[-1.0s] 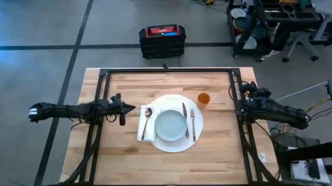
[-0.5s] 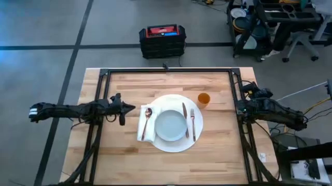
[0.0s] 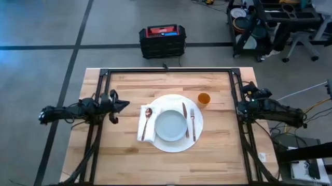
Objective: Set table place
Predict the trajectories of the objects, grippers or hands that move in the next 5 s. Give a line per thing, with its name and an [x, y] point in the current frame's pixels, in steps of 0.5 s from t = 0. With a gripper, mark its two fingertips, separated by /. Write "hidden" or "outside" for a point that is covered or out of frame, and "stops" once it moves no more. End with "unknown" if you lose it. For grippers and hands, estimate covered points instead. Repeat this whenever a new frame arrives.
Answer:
left gripper: [134, 108]/[134, 107] [134, 111]/[134, 110] [133, 113]/[133, 112] [133, 115]/[133, 114] [133, 115]/[133, 114] [131, 117]/[131, 116] [132, 116]/[132, 115] stops

